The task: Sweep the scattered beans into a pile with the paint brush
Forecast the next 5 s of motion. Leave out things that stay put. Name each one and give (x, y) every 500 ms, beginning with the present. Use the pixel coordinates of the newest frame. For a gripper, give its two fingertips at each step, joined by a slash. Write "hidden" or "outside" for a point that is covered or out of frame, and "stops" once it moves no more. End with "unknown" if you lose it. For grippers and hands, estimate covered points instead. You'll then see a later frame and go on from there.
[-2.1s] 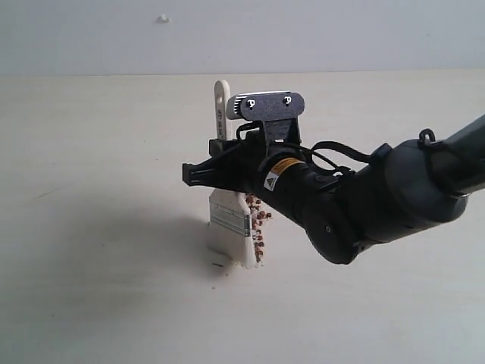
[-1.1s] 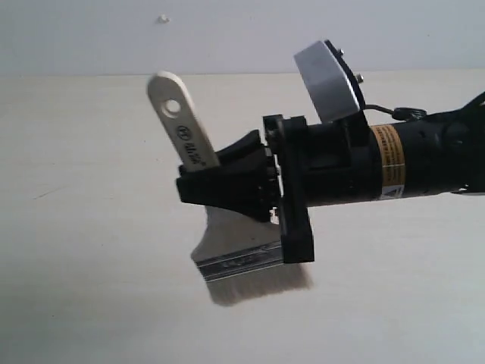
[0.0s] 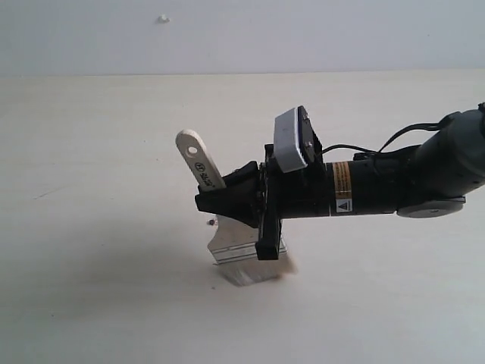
white paint brush: (233, 222) (228, 193) (213, 169) (198, 145) (181, 153) (183, 158) (198, 156) hidden hidden (267, 155) (262, 130)
brown beans and white grains: (247, 215) hidden hidden (246, 202) (246, 202) (246, 202) (246, 202) (246, 202) (245, 202) (243, 202) (239, 202)
robot's right gripper: (195, 202)/(197, 195) (193, 171)/(195, 165) (194, 132)/(196, 127) (171, 99)/(173, 94) (138, 104)/(145, 101) (165, 119)/(172, 117) (188, 117)/(196, 116) (262, 58)/(271, 56) (325, 124)/(334, 123) (263, 131)/(271, 129) (254, 104)/(263, 102)

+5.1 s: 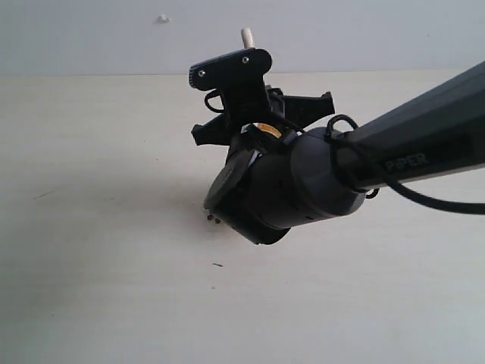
white paint brush: (261, 125) (256, 139) (245, 145) (228, 125) (223, 106) (229, 115) (234, 124) (233, 135) (228, 135) (236, 108) (241, 119)
robot's right gripper: (261, 93)/(270, 90) (279, 98)/(286, 95) (216, 117)/(223, 113) (204, 93)/(211, 89) (189, 81)/(194, 75) (201, 92)/(205, 86) (193, 115)/(195, 108) (209, 123)/(210, 117) (195, 113)/(197, 109) (211, 89)/(214, 83) (210, 104)/(214, 99)

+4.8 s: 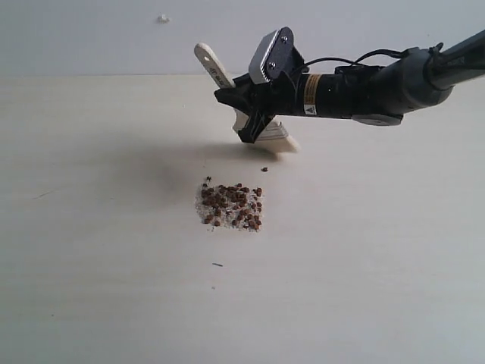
white paint brush: (250, 111) (228, 132) (229, 115) (228, 123) (224, 130) (220, 121) (213, 127) (224, 114) (311, 78) (321, 153) (322, 210)
robot's right gripper: (217, 95)/(220, 89) (199, 106)/(202, 103) (200, 69)/(204, 65) (198, 105)/(201, 100) (193, 132)/(194, 127) (191, 93)/(193, 88) (177, 121)/(178, 115) (167, 69)/(169, 63) (279, 27)/(285, 29) (312, 117)/(318, 119) (292, 161)/(297, 165)

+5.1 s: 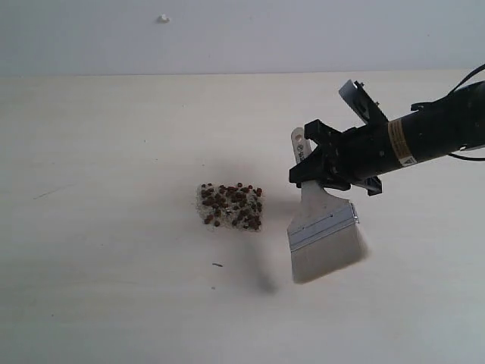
white paint brush: (321, 220) (319, 227) (318, 231) (318, 236) (317, 241) stops
robot's right gripper: (289, 175)/(294, 178) (286, 180)/(291, 184) (284, 190)/(289, 194) (290, 174)/(311, 187) (394, 102)/(396, 103) outside outside outside outside outside outside

